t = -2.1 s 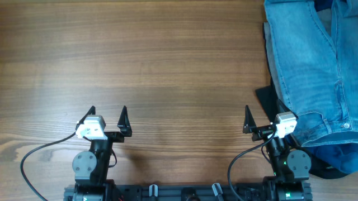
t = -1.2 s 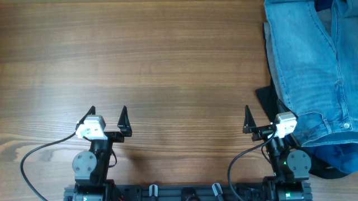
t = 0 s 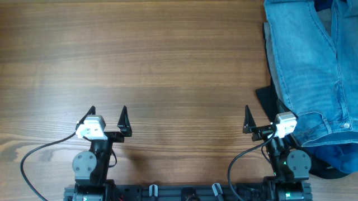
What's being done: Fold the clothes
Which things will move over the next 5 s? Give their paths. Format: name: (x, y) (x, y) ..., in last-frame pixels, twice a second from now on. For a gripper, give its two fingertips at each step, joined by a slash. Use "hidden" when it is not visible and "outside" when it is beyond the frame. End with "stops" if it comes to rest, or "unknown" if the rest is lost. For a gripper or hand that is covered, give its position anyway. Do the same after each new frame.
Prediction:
light blue jeans: (319, 63) (319, 63) (319, 63) (319, 63) (319, 63) (319, 63) (319, 63) (302, 65) (261, 68) (231, 69) (216, 68)
robot's left gripper: (95, 107)/(124, 107) (95, 107)/(123, 106) (97, 102)/(124, 97) (100, 99)/(127, 93) (100, 99)/(127, 93) (100, 99)/(127, 93) (100, 99)/(127, 93) (100, 99)/(127, 93) (102, 100)/(128, 94) (104, 100)/(130, 94) (123, 102)/(144, 95)
robot's right gripper: (247, 107)/(277, 100) (247, 107)/(276, 101) (247, 100)/(276, 98) (252, 86)/(280, 88) (283, 97)/(301, 104) (278, 97)/(297, 105) (289, 99)/(289, 100) (272, 65)/(272, 65) (193, 67)/(194, 67) (173, 76)/(197, 69) (222, 73)/(250, 76)

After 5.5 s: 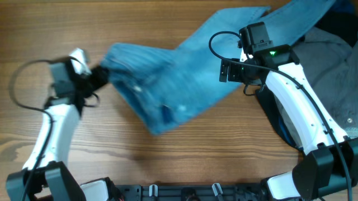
light blue jeans: (200, 67) (182, 65) (165, 63) (146, 66) (134, 74) (134, 73) (134, 77) (134, 85) stops
robot's left gripper: (108, 72)/(108, 72) (80, 100)/(96, 81) (102, 114)/(118, 96) (82, 129)/(82, 129) (67, 132)/(67, 131) (65, 129)/(65, 129) (62, 127)/(63, 125) (51, 133)/(52, 132) (50, 134)/(53, 128) (54, 134)/(58, 126) (60, 132)/(63, 125)
robot's right gripper: (223, 74)/(251, 77) (223, 74)/(251, 77) (223, 75)/(251, 78) (223, 70)/(251, 73) (207, 44)/(232, 45) (202, 39)/(225, 38) (213, 71)/(233, 70) (218, 95)/(239, 96) (204, 52)/(227, 55) (201, 43)/(223, 46) (216, 41)/(217, 41)

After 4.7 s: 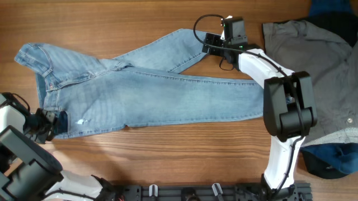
light blue jeans: (134, 87) (136, 86) (147, 86) (155, 85) (157, 85) (157, 85) (157, 85) (164, 84) stops
robot's left gripper: (57, 133)/(60, 125) (60, 132)/(63, 125) (60, 132)/(63, 124) (60, 132)/(63, 124) (59, 132)/(64, 121) (59, 132)/(64, 120) (60, 132)/(64, 120) (60, 132)/(64, 120) (60, 132)/(65, 119) (58, 134)/(67, 110) (54, 141)/(62, 114)
robot's right gripper: (204, 41)/(225, 46) (224, 38)/(224, 38) (265, 46)/(266, 46) (275, 26)/(276, 26) (287, 63)/(296, 66) (273, 41)/(292, 48) (276, 52)/(280, 53) (294, 19)/(298, 20) (277, 60)/(302, 68) (272, 73)/(295, 89) (264, 83)/(285, 103)

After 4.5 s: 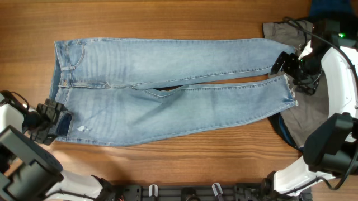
robot's left gripper: (58, 134)/(67, 110) (54, 141)/(62, 114) (50, 157)/(52, 129) (49, 149)/(50, 128) (51, 135)/(52, 130) (56, 135)/(56, 133) stops
robot's right gripper: (272, 73)/(295, 89) (264, 83)/(285, 103) (259, 107)/(277, 129) (259, 108)/(277, 129) (259, 106)/(277, 128) (259, 109)/(278, 131) (269, 109)/(286, 132) (285, 100)/(299, 120) (283, 107)/(292, 119) (285, 103)/(291, 111) (285, 108)/(286, 108)

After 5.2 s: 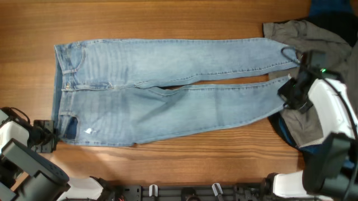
light blue jeans: (164, 87) (169, 88) (163, 87) (157, 87) (151, 87) (149, 84) (149, 84) (149, 82) (150, 77) stops
robot's left gripper: (60, 136)/(61, 136) (39, 125)/(40, 124) (16, 114)/(16, 113) (27, 90)/(27, 89) (33, 86)/(33, 85) (29, 81)/(29, 80) (29, 81)/(29, 80) (28, 74)/(28, 73) (33, 85)/(38, 71) (50, 96)/(56, 84) (59, 105)/(65, 94)
robot's right gripper: (290, 100)/(290, 100) (324, 95)/(324, 95) (326, 80)/(327, 80) (304, 69)/(304, 69) (290, 54)/(290, 54) (290, 64)/(291, 65) (294, 64)/(295, 64) (285, 47)/(285, 47) (273, 43)/(291, 58) (274, 51)/(289, 57) (271, 50)/(290, 53)

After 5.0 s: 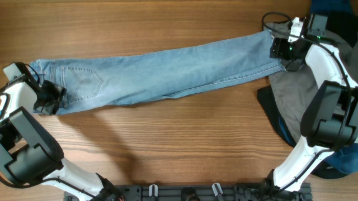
light blue jeans: (151, 75) (151, 75) (151, 75) (151, 75) (151, 76) (152, 77) (152, 78) (152, 78) (153, 78) (143, 80) (133, 81)
robot's right gripper: (271, 50)/(290, 53) (270, 50)/(283, 51) (269, 52)/(278, 53) (273, 50)/(279, 52) (275, 54)/(276, 54) (291, 50)/(291, 50) (289, 50)/(297, 53) (266, 59)/(280, 61) (268, 62)/(268, 62) (242, 52)/(242, 52) (176, 66)/(176, 66)

